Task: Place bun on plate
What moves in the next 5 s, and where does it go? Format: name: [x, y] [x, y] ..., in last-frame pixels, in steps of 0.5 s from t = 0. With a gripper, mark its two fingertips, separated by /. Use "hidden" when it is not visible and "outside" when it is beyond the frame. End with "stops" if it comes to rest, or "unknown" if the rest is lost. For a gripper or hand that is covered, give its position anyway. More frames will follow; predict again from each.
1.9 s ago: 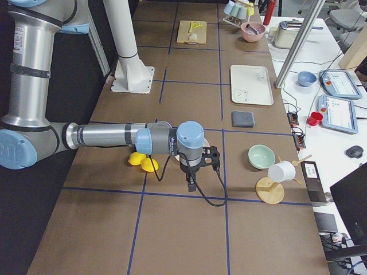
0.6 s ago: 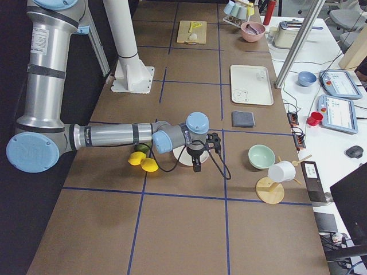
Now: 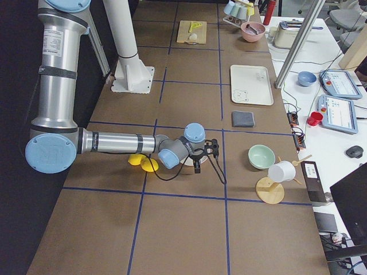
round cream plate: [192, 152] [192, 151] [192, 150] [195, 142] [202, 128] [203, 110] [203, 91] [203, 79] [202, 80] stops
robot's right gripper: [196, 155]/[198, 171] [194, 157]/[196, 171] [193, 162]/[194, 167] [195, 160]/[195, 160] [207, 134]/[207, 135] [210, 104]/[210, 104] [204, 90]/[204, 91] [198, 90]/[198, 91] [200, 88]/[198, 93] [214, 93]/[212, 104] [224, 120]/[227, 134]

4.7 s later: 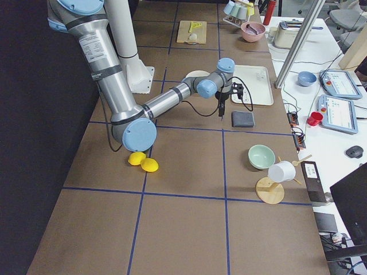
small white bun: [193, 37] [193, 37] [193, 37] [193, 37] [193, 37] [193, 37] [193, 37] [193, 36] [194, 36] [195, 51] [197, 67]
robot's left gripper: outside outside outside [213, 1]/[209, 5] [207, 15]/[205, 20] [200, 29]/[198, 34] [196, 34]/[194, 39] [194, 38]/[194, 39] [195, 37]/[195, 38] [200, 47]/[200, 48] [199, 66]/[199, 67]
robot's right gripper: [220, 103]/[220, 114] [223, 138]/[227, 154] [208, 164]/[214, 182] [203, 166]/[207, 185] stops

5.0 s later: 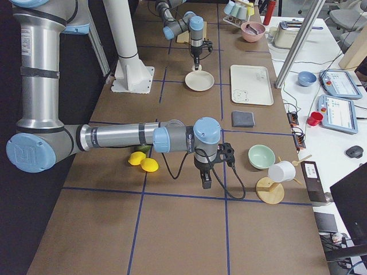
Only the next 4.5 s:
small white bun: [197, 68] [195, 74] [194, 81] stops
robot's left gripper: [199, 66]/[199, 67] [195, 79]/[195, 81] [195, 78]/[196, 85] [199, 64]/[199, 72] [206, 35]/[203, 42] [211, 8]/[207, 14] outside/[206, 1] outside stops

